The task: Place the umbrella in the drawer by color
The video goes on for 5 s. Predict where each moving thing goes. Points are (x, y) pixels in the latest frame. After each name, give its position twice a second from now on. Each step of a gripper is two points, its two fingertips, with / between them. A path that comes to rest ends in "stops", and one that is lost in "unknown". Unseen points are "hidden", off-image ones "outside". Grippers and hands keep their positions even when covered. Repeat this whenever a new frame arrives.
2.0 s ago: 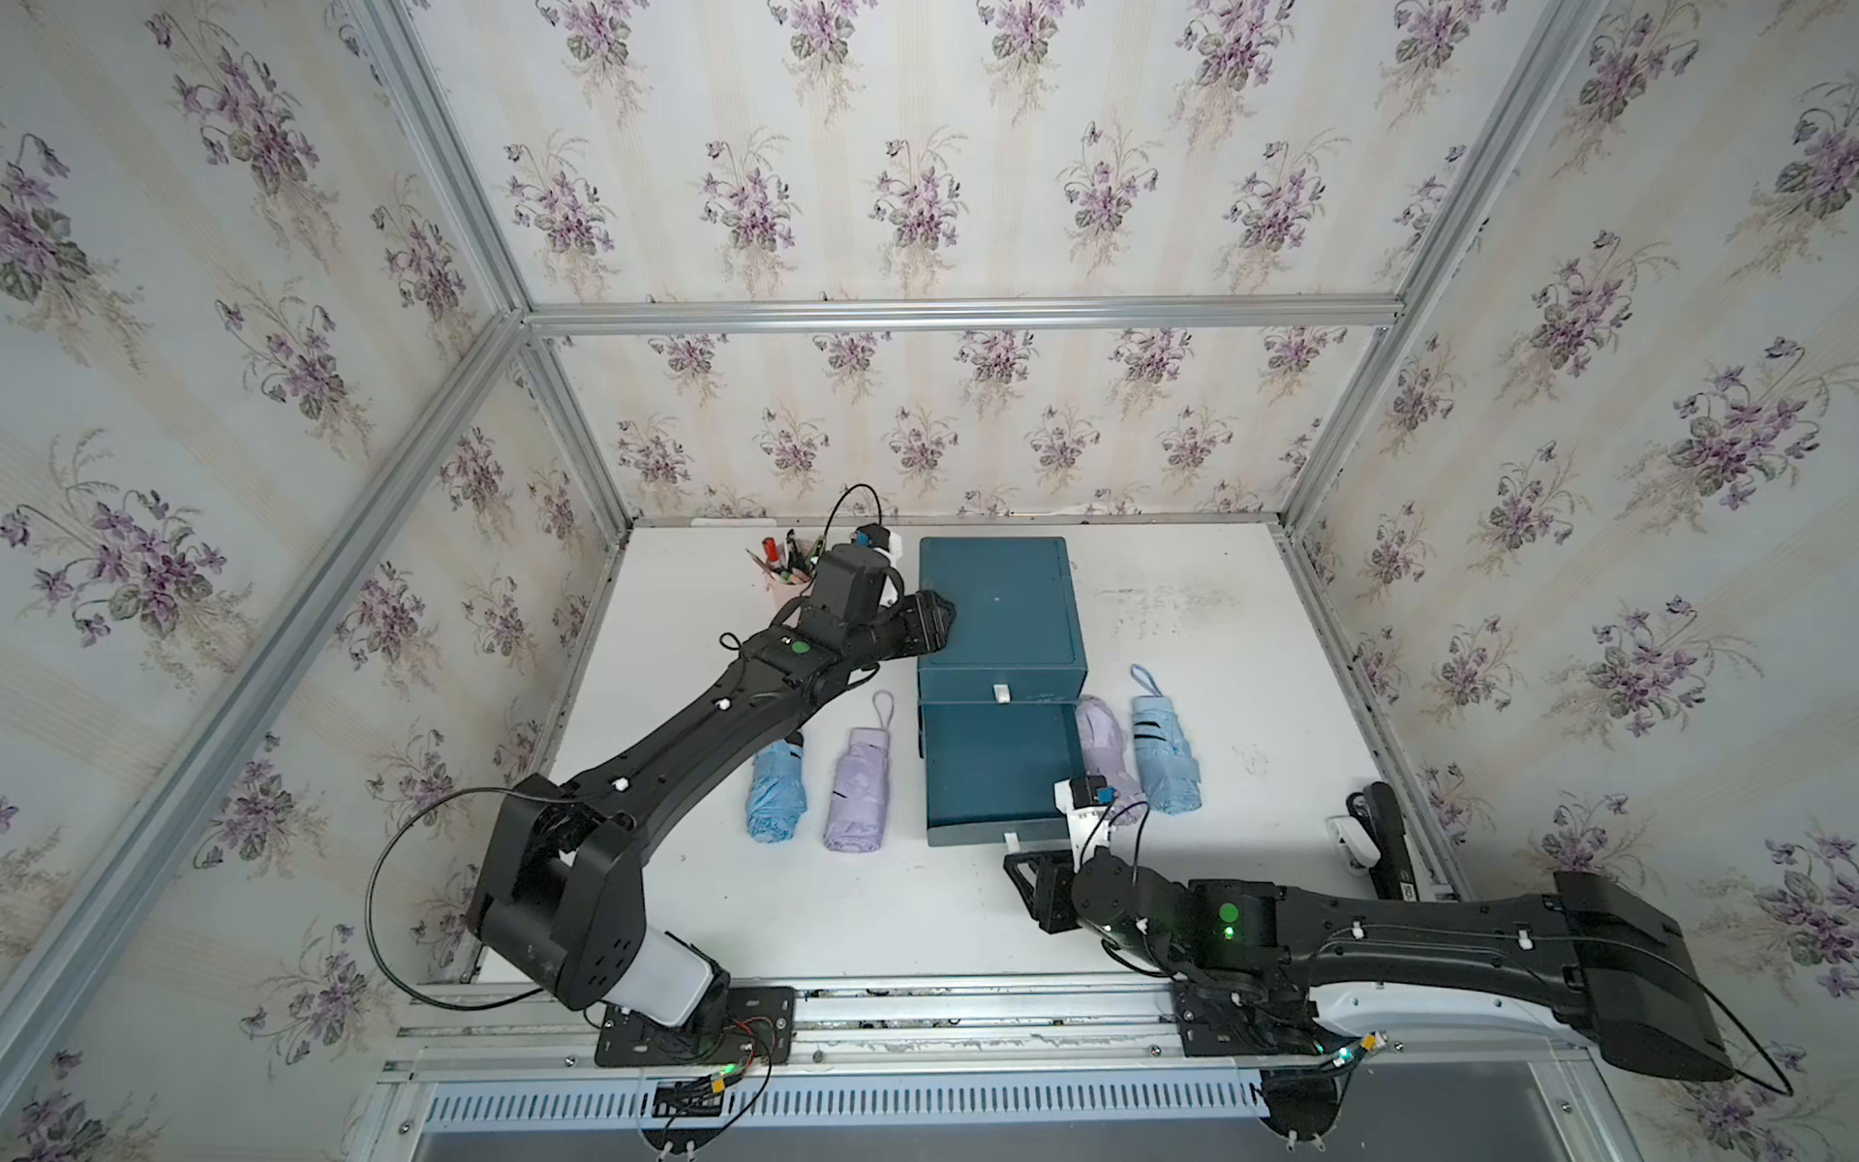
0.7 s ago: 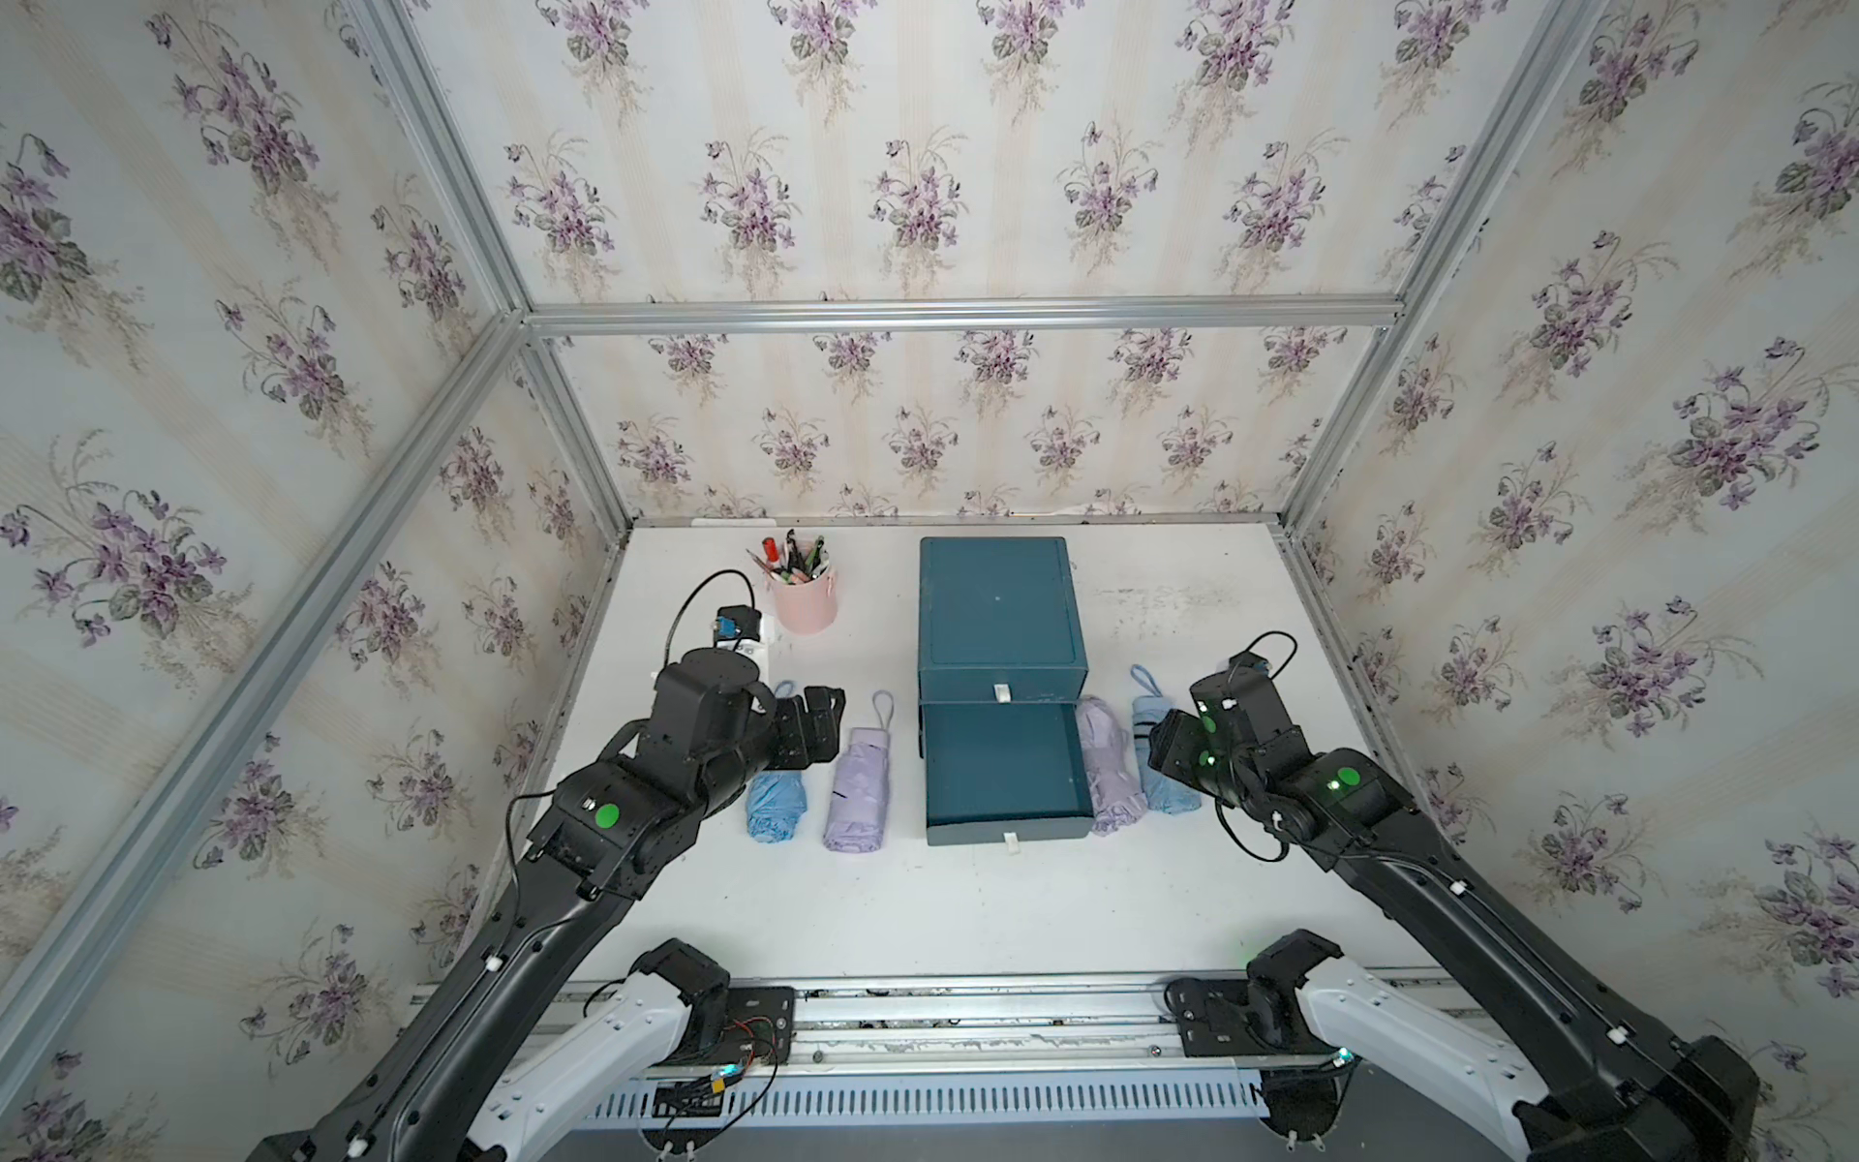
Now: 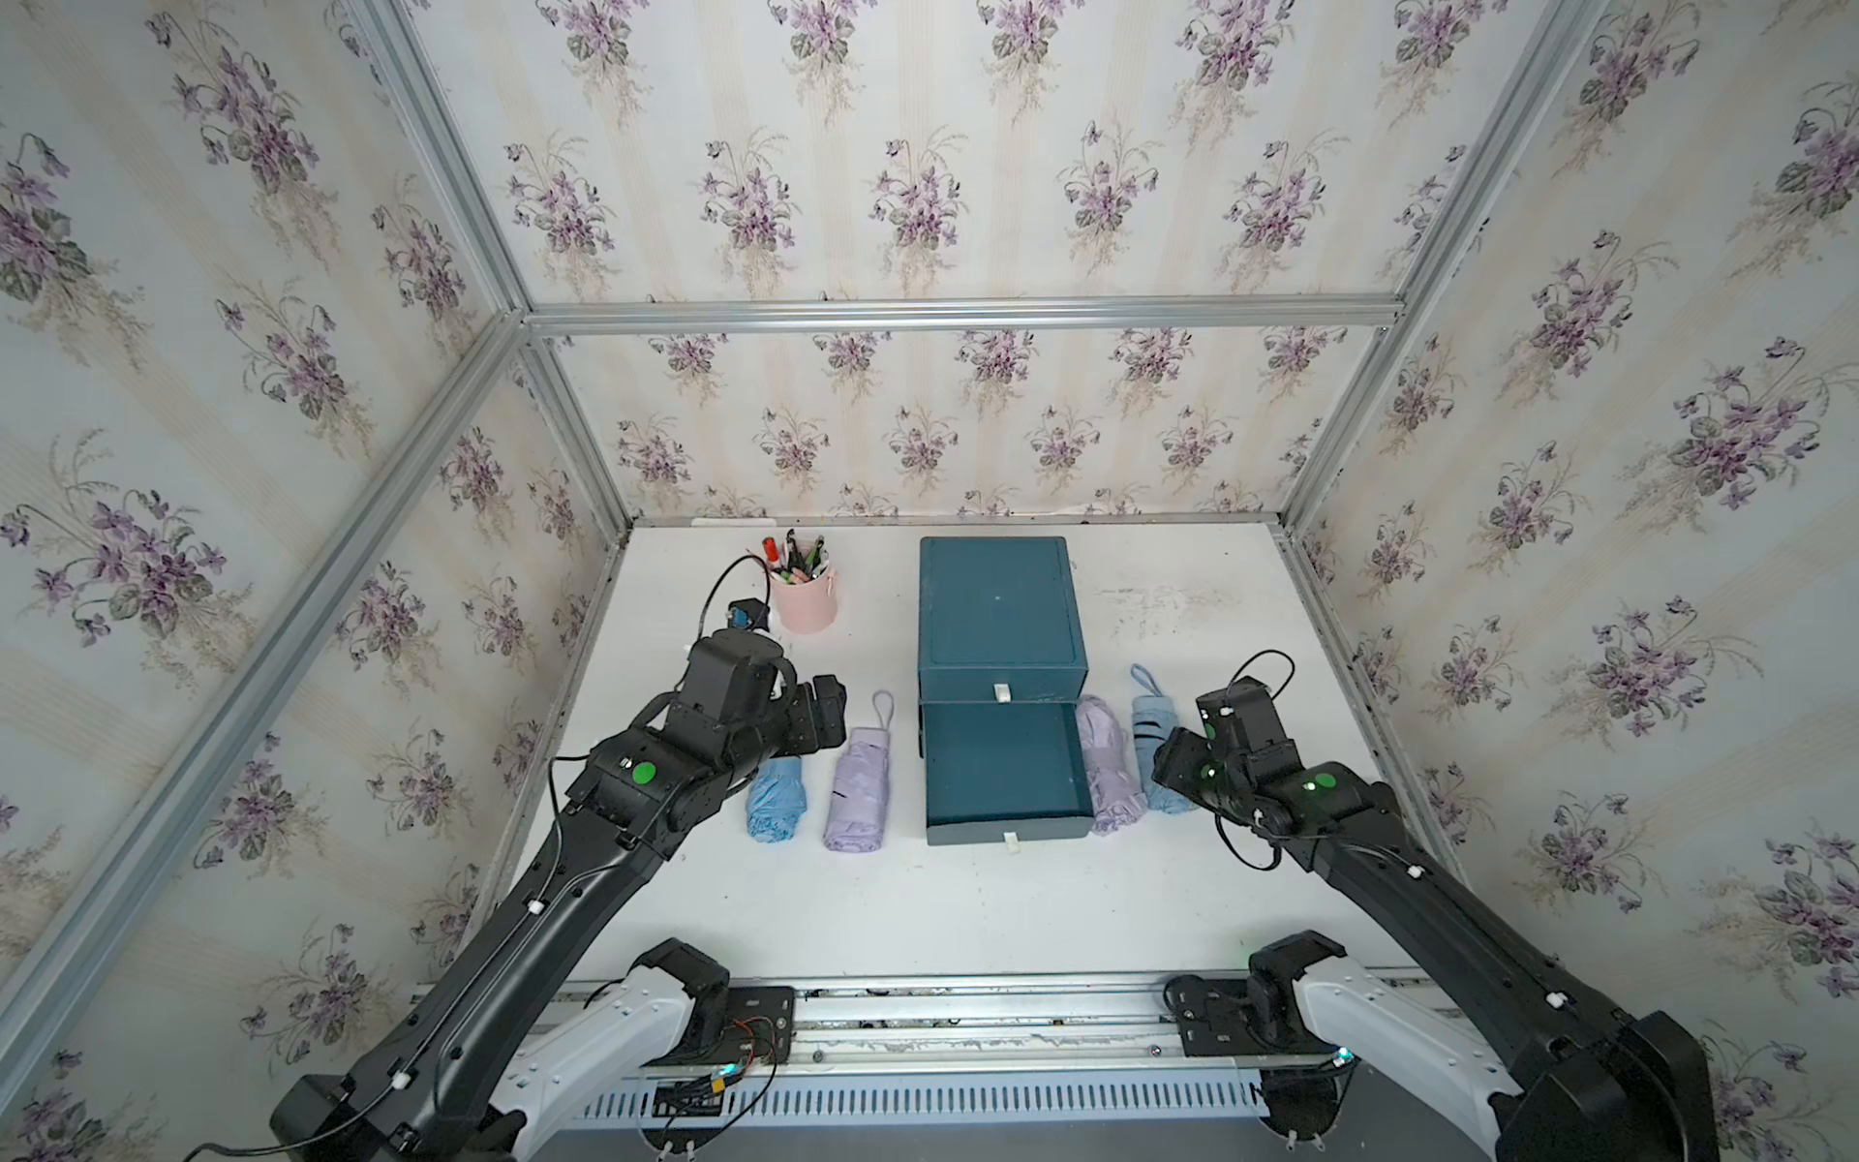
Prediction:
pale blue folded umbrella: (1165, 752) (1165, 752) (1161, 750) (1163, 748) (1165, 746) (1160, 739) (1169, 708) (1042, 685) (966, 700) (929, 706) (936, 699)
robot's left gripper: (768, 700)/(842, 691) (788, 713)/(855, 703) (796, 728)/(859, 716) (812, 738)/(871, 727) (813, 732)/(872, 721) (816, 736)/(874, 727) (819, 731)/(877, 723) (859, 691)/(910, 697) (894, 689)/(930, 697) (921, 689)/(926, 690) (934, 682)/(936, 682)
robot's right gripper: (1159, 755)/(1204, 778) (1145, 774)/(1186, 793) (1139, 778)/(1177, 797) (1133, 750)/(1173, 769) (1145, 743)/(1191, 768) (1141, 745)/(1172, 765) (1169, 730)/(1175, 734) (1063, 690)/(1072, 688) (953, 718)/(962, 712) (932, 737)/(947, 727) (970, 736)/(991, 729)

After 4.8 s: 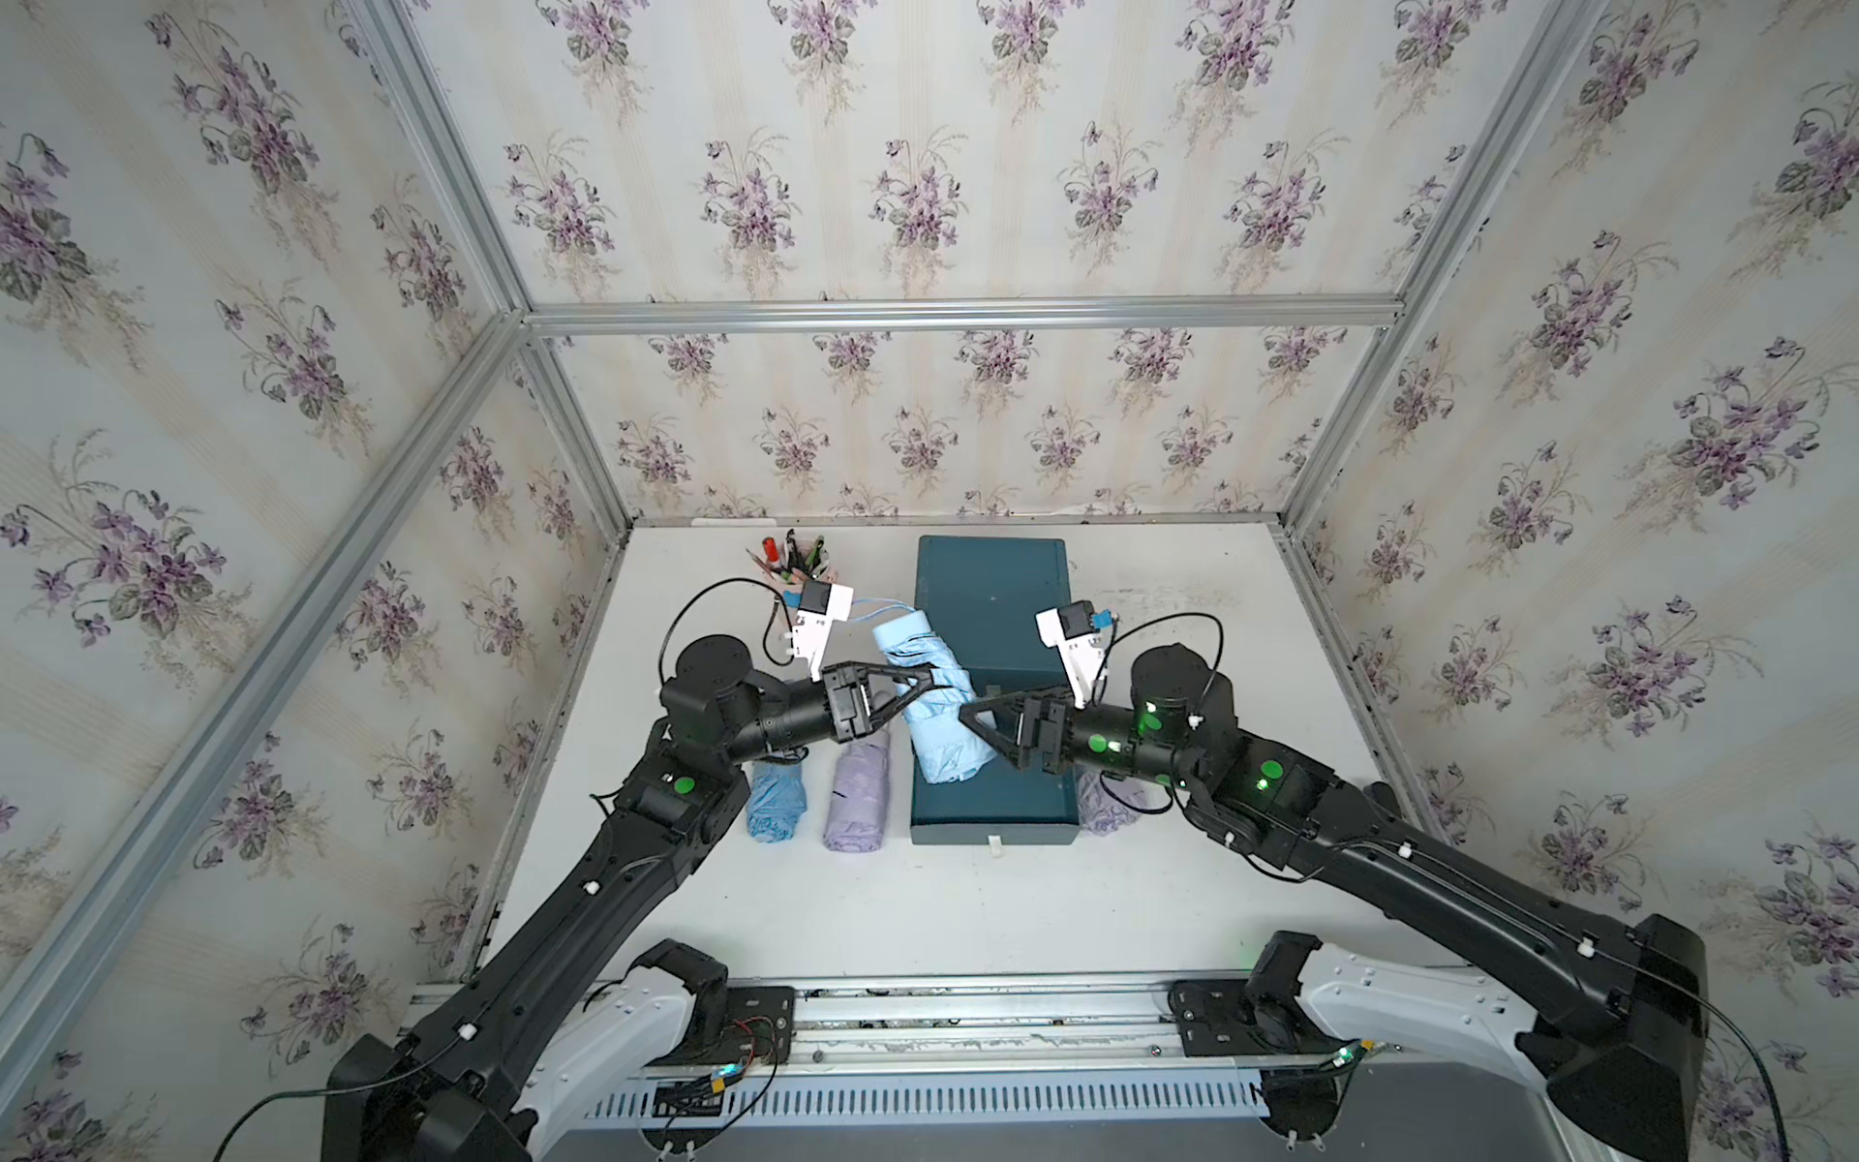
pale blue folded umbrella: (932, 697) (944, 703) (950, 703) (973, 749) (980, 783) (976, 782) (967, 766) (955, 760) stops
robot's left gripper: (927, 678)/(930, 678) (937, 684)/(938, 684) (926, 681)/(940, 685) (843, 667)/(903, 658) (874, 671)/(930, 665) (881, 696)/(934, 692) (887, 708)/(938, 707) (897, 722)/(946, 722) (832, 702)/(893, 693) (738, 814)/(794, 778) (771, 789)/(815, 757)
robot's right gripper: (960, 716)/(991, 707) (976, 747)/(983, 742) (984, 741)/(985, 741) (1022, 816)/(1025, 816) (1007, 826)/(1011, 829) (993, 795)/(997, 799) (981, 779)/(984, 783) (962, 771)/(965, 774) (967, 749)/(1002, 766) (1021, 721)/(1055, 731) (1016, 726)/(1050, 735)

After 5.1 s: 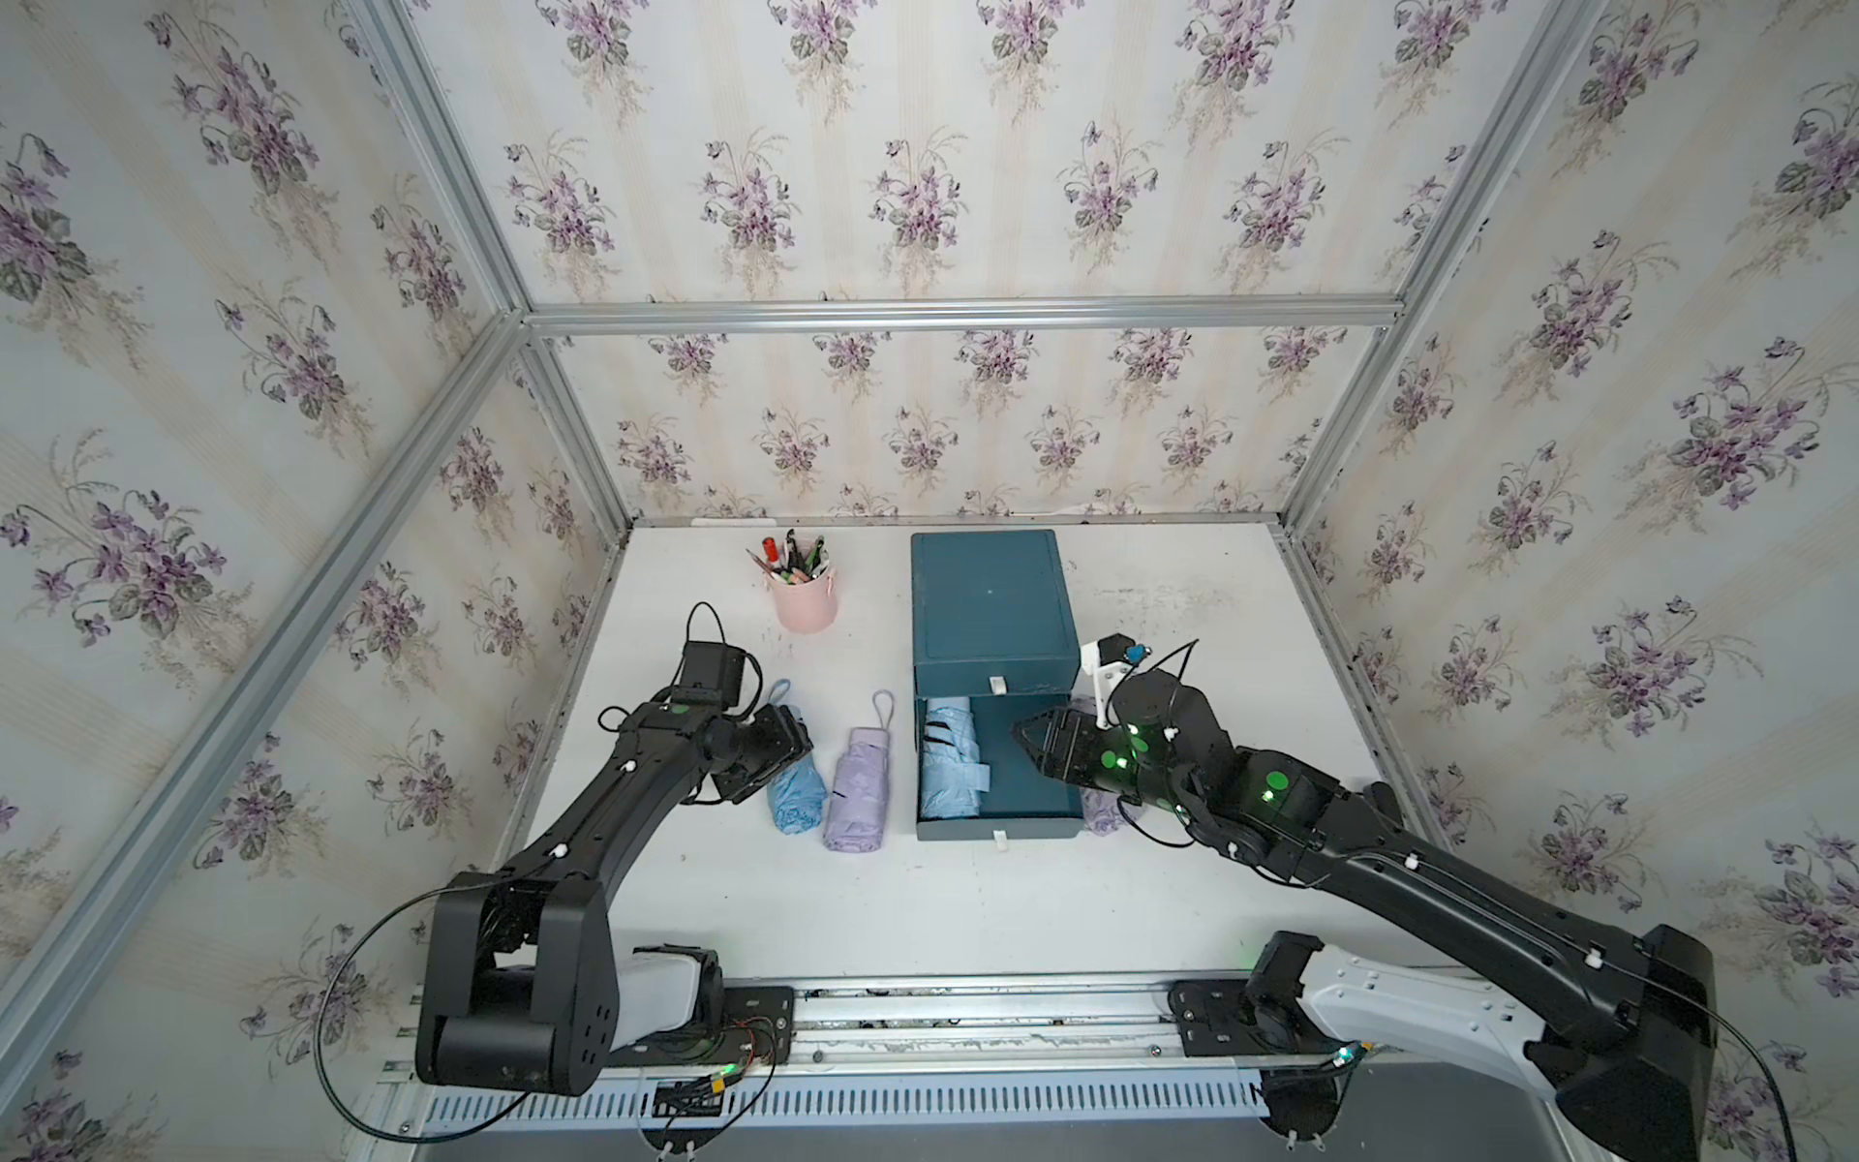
bright blue folded umbrella: (793, 773) (793, 773) (796, 765) (811, 726) (837, 704) (853, 701) (857, 698) (857, 696) (856, 692) (847, 688) (837, 687)
robot's left gripper: (772, 775)/(811, 745) (762, 766)/(794, 744) (776, 761)/(796, 748) (783, 733)/(795, 724) (822, 691)/(832, 682) (840, 686)/(848, 677) (844, 688)/(861, 670) (865, 665)/(876, 662) (873, 665)/(877, 664) (847, 663)/(850, 658) (838, 660)/(839, 653)
robot's right gripper: (1015, 727)/(1047, 735) (1009, 729)/(1038, 736) (995, 728)/(1024, 733) (949, 738)/(978, 738) (875, 724)/(911, 720) (863, 738)/(882, 736) (871, 736)/(874, 735) (878, 732)/(881, 732) (870, 739)/(873, 738) (859, 729)/(886, 724) (856, 741)/(876, 746)

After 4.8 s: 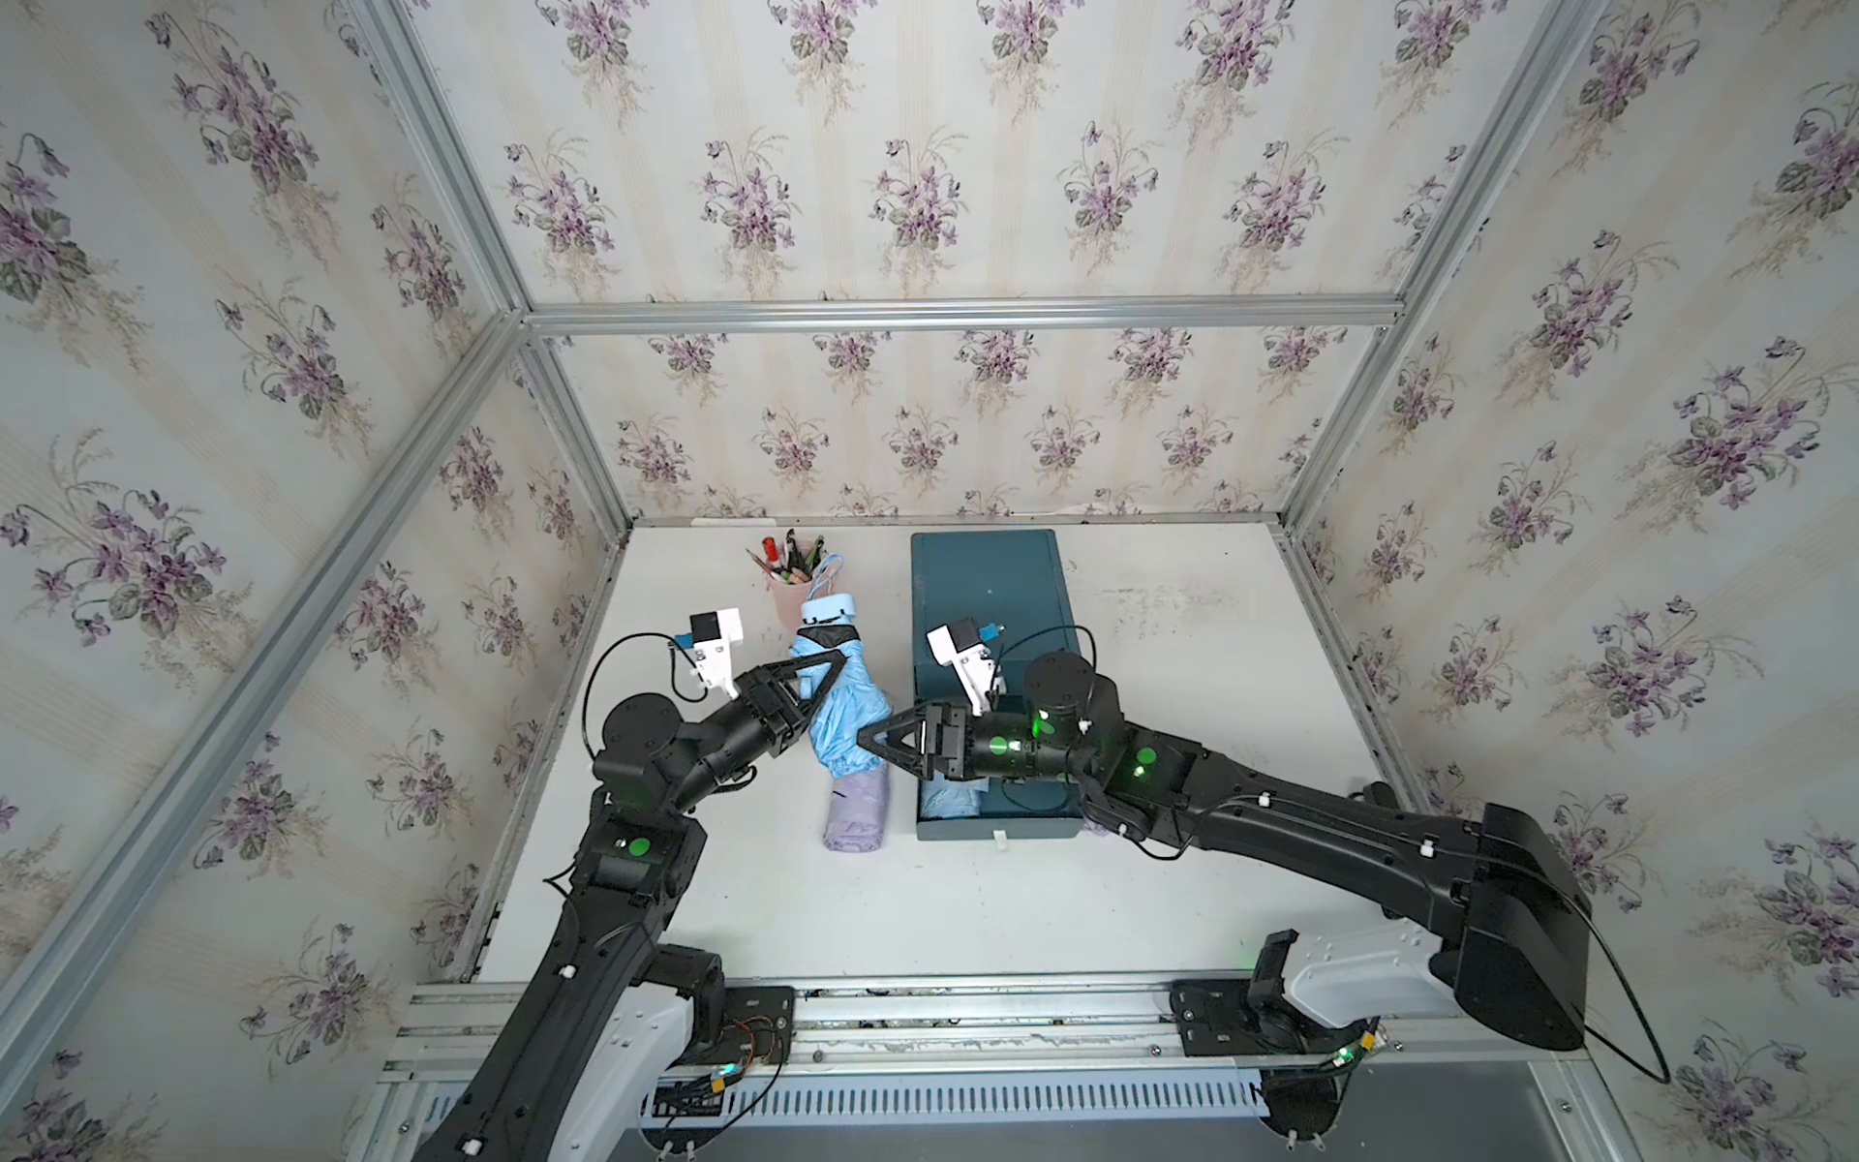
bright blue folded umbrella: (840, 688) (835, 686) (845, 667) (860, 642) (883, 604) (889, 584) (945, 590) (1024, 659) (1003, 751) stops
robot's left gripper: (839, 662)/(841, 656) (835, 662)/(837, 656) (813, 690)/(836, 663) (742, 731)/(803, 706) (713, 785)/(782, 761) (714, 803)/(783, 773) (753, 743)/(819, 714) (833, 675)/(894, 661) (880, 647)/(939, 637) (902, 641)/(955, 634) (907, 638)/(956, 635)
robot's right gripper: (860, 738)/(886, 739) (847, 730)/(860, 733) (849, 711)/(852, 712) (861, 688)/(866, 689) (900, 637)/(906, 638) (898, 614)/(904, 615) (955, 620)/(961, 622) (1065, 698)/(1072, 701) (1016, 799)/(1023, 800) (1024, 799)/(1031, 802) (1011, 770)/(1019, 774)

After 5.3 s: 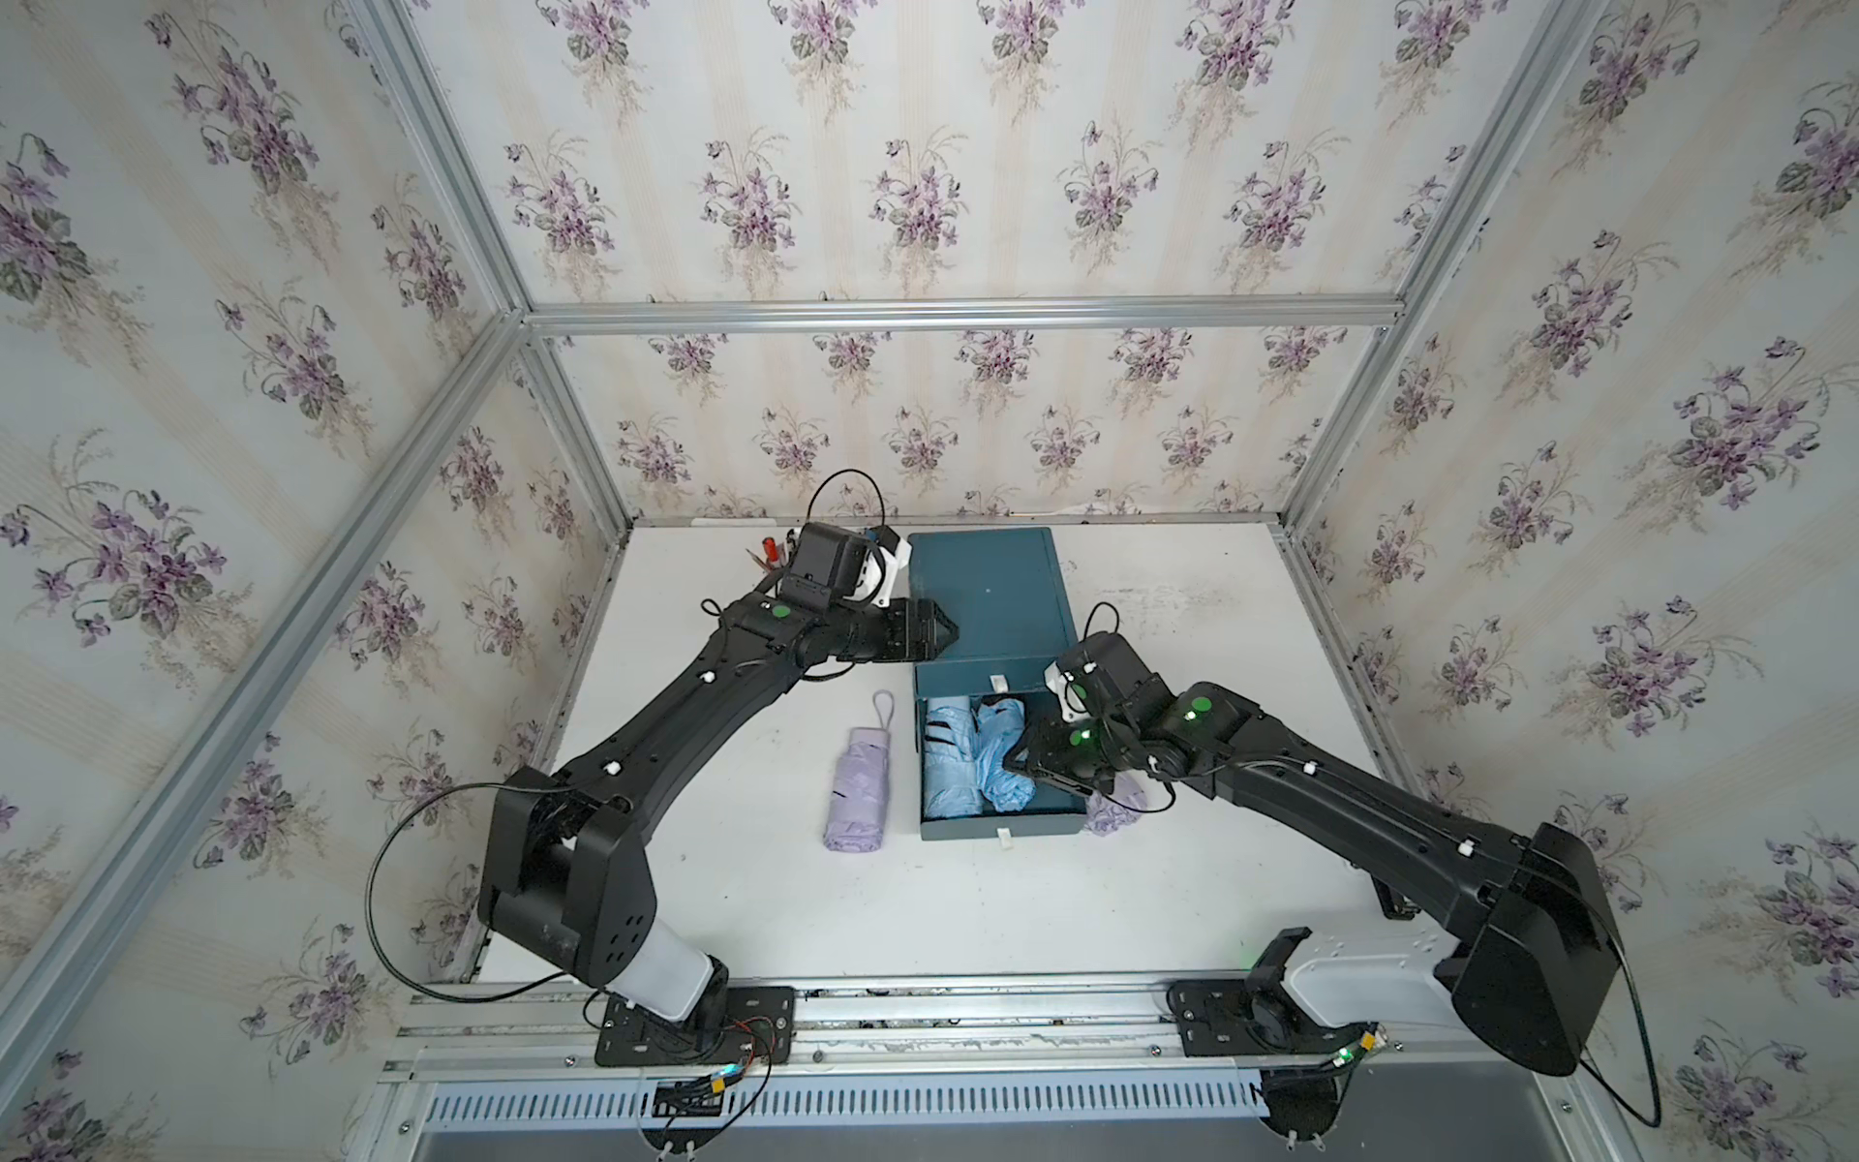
pale blue folded umbrella: (950, 758) (950, 758) (950, 758) (950, 758) (948, 750) (942, 731) (946, 696) hidden hidden hidden hidden
bright blue folded umbrella: (1002, 755) (1015, 755) (1020, 755) (1017, 755) (1012, 749) (1006, 731) (1013, 696) hidden hidden hidden hidden
teal middle drawer: (999, 764) (999, 764) (999, 764) (999, 764) (995, 757) (986, 743) (987, 708) (988, 689) (987, 680) stops
robot's right gripper: (1006, 761)/(1029, 769) (1017, 749)/(1053, 757) (1006, 858)/(1043, 854) (979, 838)/(1011, 835) (996, 833)/(1000, 833) (982, 815)/(985, 815) (984, 767)/(990, 765) (956, 730)/(993, 727) (946, 719)/(988, 716) (982, 741)/(1016, 743) (990, 766)/(1007, 776)

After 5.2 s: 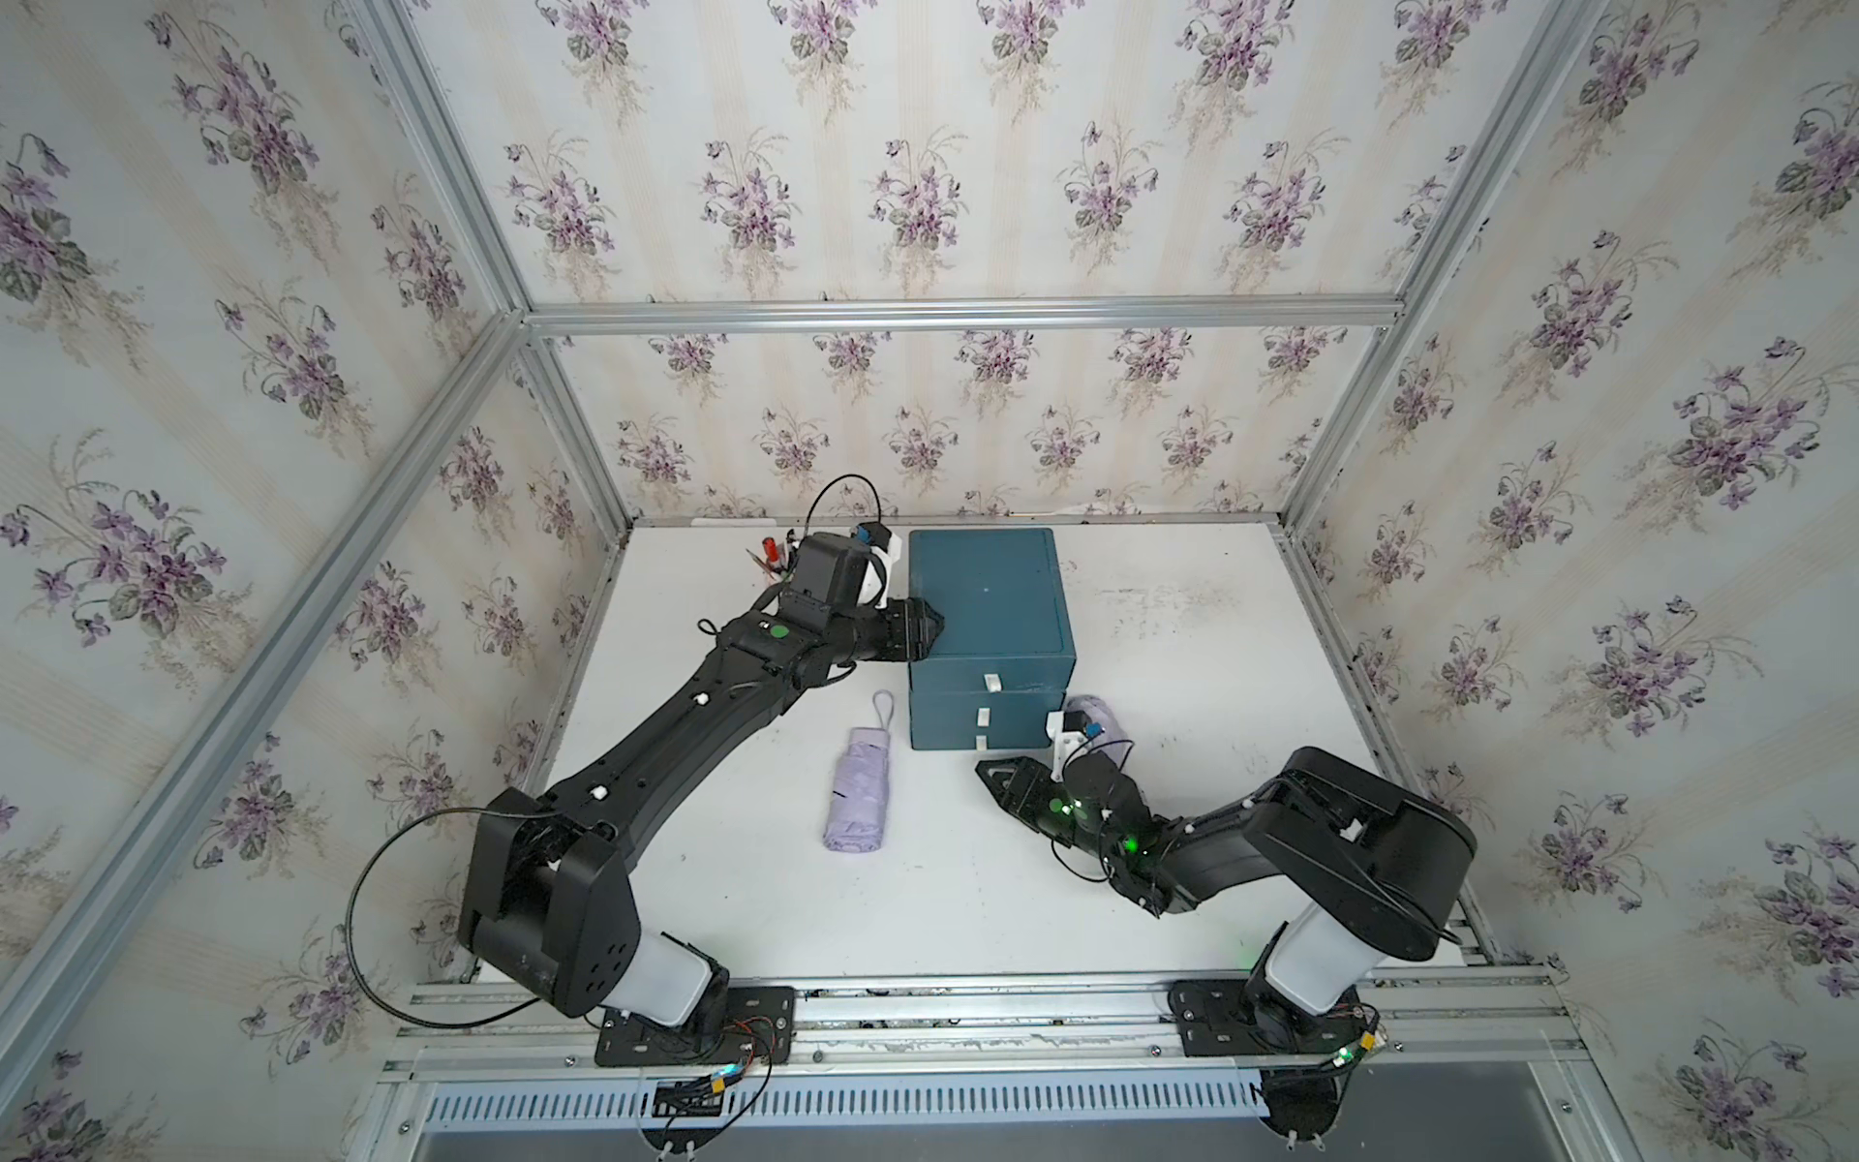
teal bottom drawer: (982, 703) (982, 700) (982, 697) (982, 694) (976, 719) (986, 743) (990, 760) (988, 776) stops
robot's right gripper: (979, 767)/(994, 777) (977, 747)/(987, 756) (982, 739)/(989, 746) (986, 729)/(987, 730) (968, 759)/(969, 760) (999, 789)/(1000, 790) (996, 809)/(999, 809) (993, 833)/(995, 834) (997, 847)/(1000, 847) stops

